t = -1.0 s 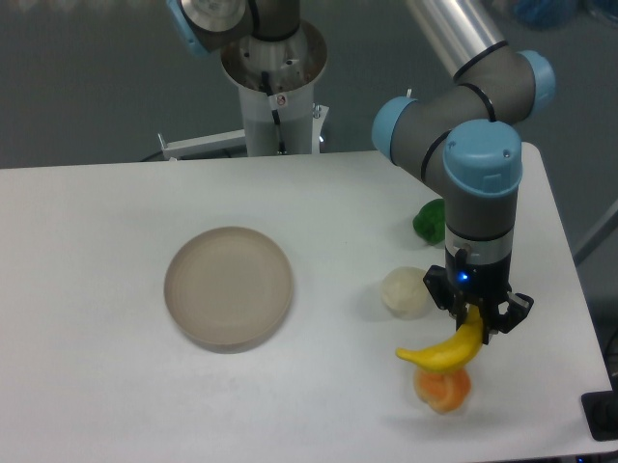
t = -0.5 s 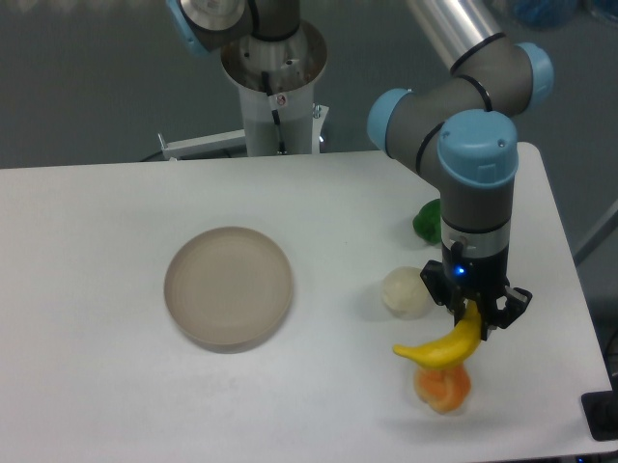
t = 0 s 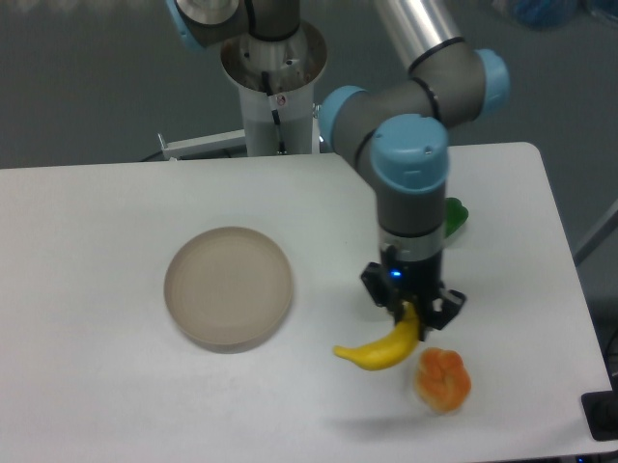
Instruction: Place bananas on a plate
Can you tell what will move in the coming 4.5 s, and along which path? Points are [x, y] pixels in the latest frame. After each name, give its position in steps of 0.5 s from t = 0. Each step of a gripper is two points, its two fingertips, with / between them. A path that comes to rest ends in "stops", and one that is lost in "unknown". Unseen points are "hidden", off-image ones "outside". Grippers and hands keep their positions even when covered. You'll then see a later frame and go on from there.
yellow banana: [400, 332] [314, 323] [264, 308] [245, 291] [238, 291] [235, 297] stops
gripper: [421, 339]/[400, 330] [322, 325]/[303, 319] [282, 306]/[265, 300] [263, 291]/[247, 284] [254, 294]/[238, 287] [252, 297]/[236, 290] [255, 301]/[235, 293] [255, 302]/[235, 293] [273, 308]/[227, 289] [379, 300]/[329, 283]

